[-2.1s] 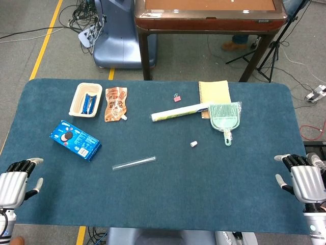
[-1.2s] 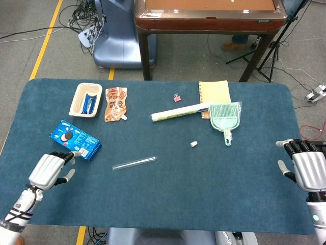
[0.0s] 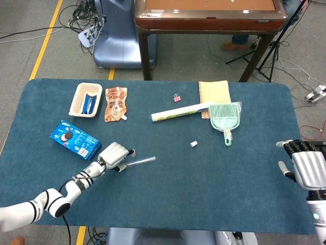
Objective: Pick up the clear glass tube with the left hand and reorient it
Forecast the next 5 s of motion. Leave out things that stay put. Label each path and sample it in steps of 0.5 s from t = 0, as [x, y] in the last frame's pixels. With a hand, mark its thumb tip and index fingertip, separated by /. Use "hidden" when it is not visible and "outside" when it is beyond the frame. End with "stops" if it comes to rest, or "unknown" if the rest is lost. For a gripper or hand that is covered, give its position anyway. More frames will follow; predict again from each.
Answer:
clear glass tube: [134, 163] [134, 163] [135, 164] [139, 166] [140, 157] [142, 159] [140, 172] [137, 178] [137, 178] [137, 177] [142, 176]
left robot hand: [125, 166]/[134, 155] [126, 168]/[134, 158] [128, 169]/[135, 160] [132, 167]/[137, 162] [134, 159]/[139, 154] [133, 164]/[141, 155] [135, 176]/[143, 167] [125, 168]/[132, 160] [108, 179]/[116, 168] [105, 185]/[118, 170] [114, 181]/[128, 163]
right robot hand: [280, 162]/[277, 144] [283, 163]/[280, 145] [285, 164]/[282, 147] [287, 166]/[285, 148] [290, 167]/[288, 149] [290, 167]/[288, 150] [294, 169]/[293, 151] [294, 169]/[293, 151] [291, 169]/[290, 151] [292, 170]/[291, 152] [295, 171]/[294, 153]

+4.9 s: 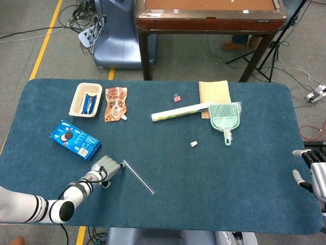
clear glass tube: [139, 177] [150, 173] [154, 171] [155, 171] [151, 171] [142, 171] [132, 170] [130, 170] [130, 170] [131, 172] [138, 180]
left robot hand: [110, 183]/[124, 165] [128, 177]/[143, 157] [138, 192]/[156, 172] [145, 202]/[164, 184] [144, 200]/[161, 184] [137, 194]/[150, 180] [124, 188]/[136, 176] [125, 174]/[135, 156] [122, 166]/[129, 149] [130, 171]/[136, 155] [139, 181]/[147, 166]

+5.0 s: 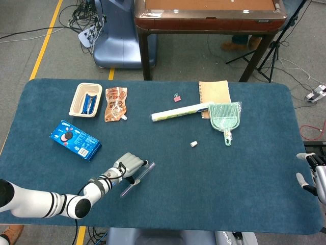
clear glass tube: [138, 180] [139, 181] [139, 180] [139, 178] [138, 173] [133, 172] [134, 166] [133, 163] [132, 161] stops
left robot hand: [139, 181]/[147, 166] [129, 197]/[138, 184] [124, 205]/[133, 192] [121, 202]/[129, 190] [121, 191]/[129, 179] [120, 186]/[125, 177] [120, 184]/[127, 171] [116, 182]/[123, 169] [117, 176]/[125, 164] [131, 169]/[137, 158] [135, 163]/[140, 153]

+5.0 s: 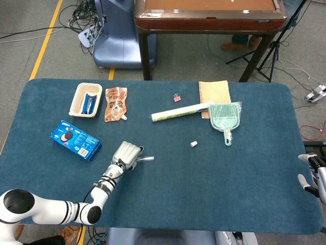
clear glass tube: [132, 160] [133, 161] [133, 163] [132, 163] [131, 161] [124, 158] [120, 160] [117, 161] stops
left robot hand: [135, 163]/[140, 153] [138, 167]/[142, 158] [137, 166]/[140, 159] [135, 166]/[138, 159] [133, 164]/[135, 158] [130, 162]/[132, 155] [128, 164]/[130, 157] [125, 165]/[126, 158] stops
right robot hand: [299, 175]/[298, 157] [301, 176]/[301, 157] [301, 176]/[301, 158] [301, 176]/[300, 158] [296, 173]/[295, 155] [263, 161]/[253, 145] [224, 160]/[214, 148] [203, 158]/[194, 148] [198, 155]/[190, 146] [203, 153]/[194, 142] [203, 148]/[194, 136]

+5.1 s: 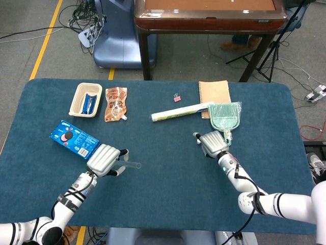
clear glass tube: [117, 163] [118, 164] [118, 164] [117, 163] [116, 163] [115, 163] [115, 163] [114, 163] [117, 158] [130, 159] [138, 159]
small white stopper: [199, 141] [199, 141] [199, 141] [199, 141] [199, 141] [199, 141] [199, 141] [199, 141] [189, 140] [178, 144] [170, 150]
left robot hand: [125, 167]/[126, 160] [125, 168]/[126, 161] [125, 168]/[126, 161] [124, 167]/[125, 161] [123, 167]/[125, 161] [123, 167]/[124, 161] [122, 167]/[124, 161] [122, 167]/[123, 160] [123, 160]/[124, 153] [136, 161]/[136, 153] [142, 161]/[143, 153]
right robot hand: [203, 146]/[194, 135] [206, 147]/[199, 133] [205, 146]/[199, 135] [201, 145]/[197, 135] [201, 145]/[197, 136] [201, 144]/[197, 137] [201, 144]/[198, 138] [200, 144]/[198, 138] [191, 143]/[189, 136] [181, 148]/[178, 141] [173, 153]/[170, 146]

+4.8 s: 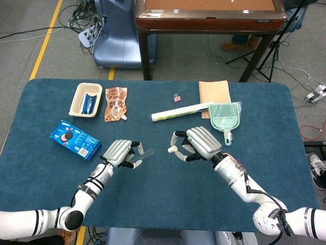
clear glass tube: [136, 160] [141, 159] [144, 159] [145, 159] [145, 159] [144, 159] [143, 158] [141, 156] [142, 156] [144, 161] [145, 160]
small white stopper: [173, 149] [167, 151] [163, 151] [162, 151] [162, 151] [162, 151] [160, 153] [160, 153] [165, 158] [166, 164] [168, 163]
left robot hand: [141, 161]/[142, 153] [145, 161]/[145, 153] [147, 161]/[148, 153] [148, 161]/[149, 154] [149, 161]/[149, 154] [149, 161]/[150, 154] [148, 160]/[149, 153] [147, 159]/[147, 152] [145, 160]/[145, 153] [146, 165]/[147, 157] [149, 164]/[149, 157]
right robot hand: [176, 153]/[172, 145] [170, 154]/[166, 147] [167, 154]/[163, 147] [166, 154]/[162, 147] [165, 153]/[162, 147] [165, 154]/[161, 148] [163, 156]/[160, 149] [164, 156]/[160, 149] [170, 160]/[158, 131] [187, 151]/[177, 120] [198, 148]/[191, 116]

